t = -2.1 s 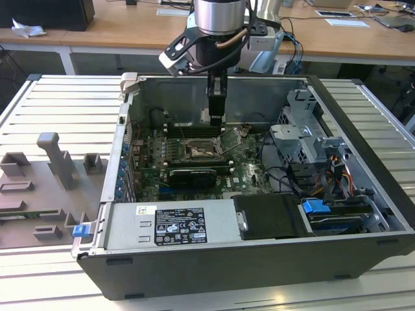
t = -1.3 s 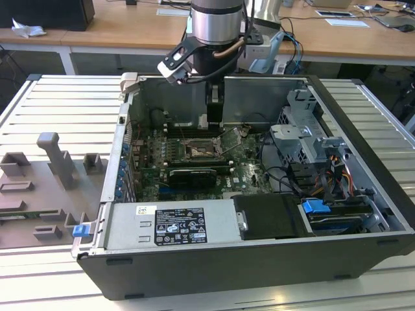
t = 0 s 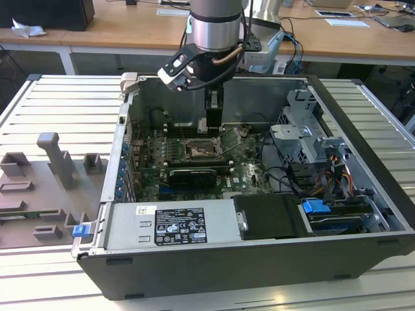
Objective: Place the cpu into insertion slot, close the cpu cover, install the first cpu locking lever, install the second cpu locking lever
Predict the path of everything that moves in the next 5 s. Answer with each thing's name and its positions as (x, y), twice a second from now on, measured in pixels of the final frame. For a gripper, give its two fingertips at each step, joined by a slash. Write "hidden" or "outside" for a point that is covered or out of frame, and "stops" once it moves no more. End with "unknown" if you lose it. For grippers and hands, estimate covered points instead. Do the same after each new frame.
silver CPU chip: (208, 126) (208, 127) (208, 128) (207, 129) (207, 129) (207, 130) (207, 132) (206, 135) (206, 138) stops
gripper: (214, 137)/(214, 122) (214, 138)/(213, 123) (213, 138)/(213, 124) (213, 139)/(213, 125) (213, 140)/(213, 126) (213, 141)/(212, 127) (212, 144)/(212, 130) (212, 147)/(211, 133) (211, 149)/(210, 135) stops

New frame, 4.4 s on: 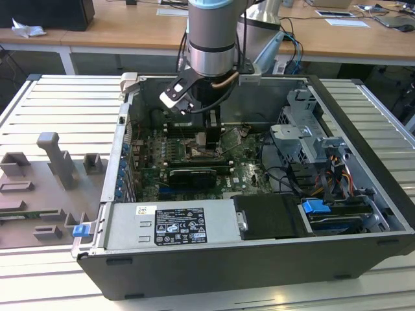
silver CPU chip: (206, 139) (205, 140) (205, 141) (204, 142) (203, 143) (203, 144) (202, 145) stops
gripper: (211, 150)/(209, 136) (211, 150)/(209, 136) (210, 151)/(208, 137) (210, 152)/(207, 138) (207, 153)/(205, 139) (207, 154)/(204, 141) (206, 155)/(204, 141) (206, 157)/(204, 143) stops

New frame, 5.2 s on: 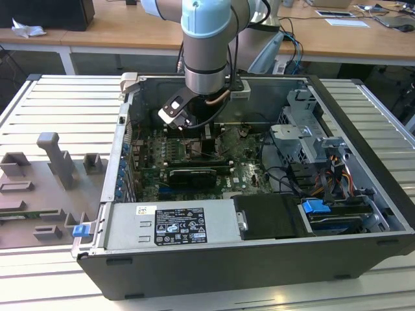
gripper: (206, 158)/(204, 145) (207, 160)/(204, 143) (207, 158)/(204, 141) (206, 154)/(204, 142) (206, 150)/(205, 146) (205, 148)/(205, 148) (205, 148)/(205, 147) (205, 147)/(205, 147) (207, 147)/(207, 147) (207, 145)/(207, 145) (207, 142)/(207, 142)

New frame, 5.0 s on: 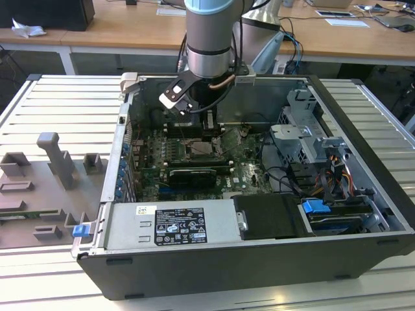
gripper: (207, 142)/(207, 142) (207, 139)/(207, 139) (208, 139)/(208, 139) (213, 139)/(213, 138) (214, 138)/(214, 138) (214, 135)/(214, 135) (215, 131)/(215, 130) (217, 130)/(217, 129) (222, 130)/(222, 129) (227, 130)/(227, 130) (230, 131)/(230, 130)

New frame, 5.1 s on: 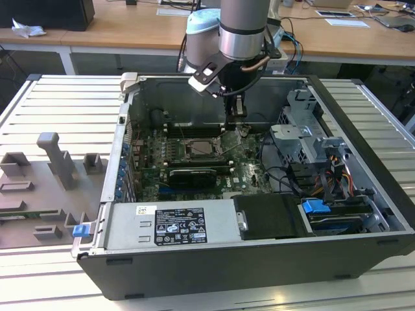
gripper: (230, 131)/(230, 131) (233, 132)/(233, 132) (236, 133)/(236, 132) (238, 133)/(238, 133) (240, 134)/(240, 134) (243, 134)/(243, 134) (244, 134)/(244, 134) stops

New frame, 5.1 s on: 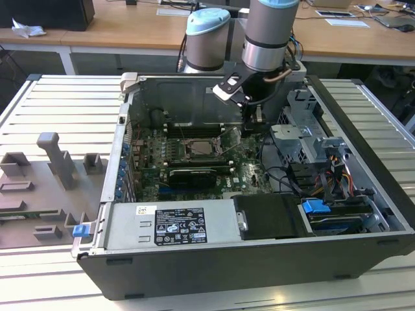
metal CPU socket cover: (229, 141) (228, 140) (226, 139) (223, 138) (221, 137) (219, 137) (217, 137) (214, 139) (207, 144) (202, 148) (202, 148)
gripper: (246, 136)/(246, 136) (244, 136)/(244, 136) (242, 137)/(242, 136) (238, 137)/(238, 136) (233, 137)/(233, 137) (229, 137)/(229, 137) (227, 138)/(227, 138) (224, 138)/(224, 138) (220, 139)/(220, 139) (217, 141)/(217, 140) (213, 141)/(213, 141)

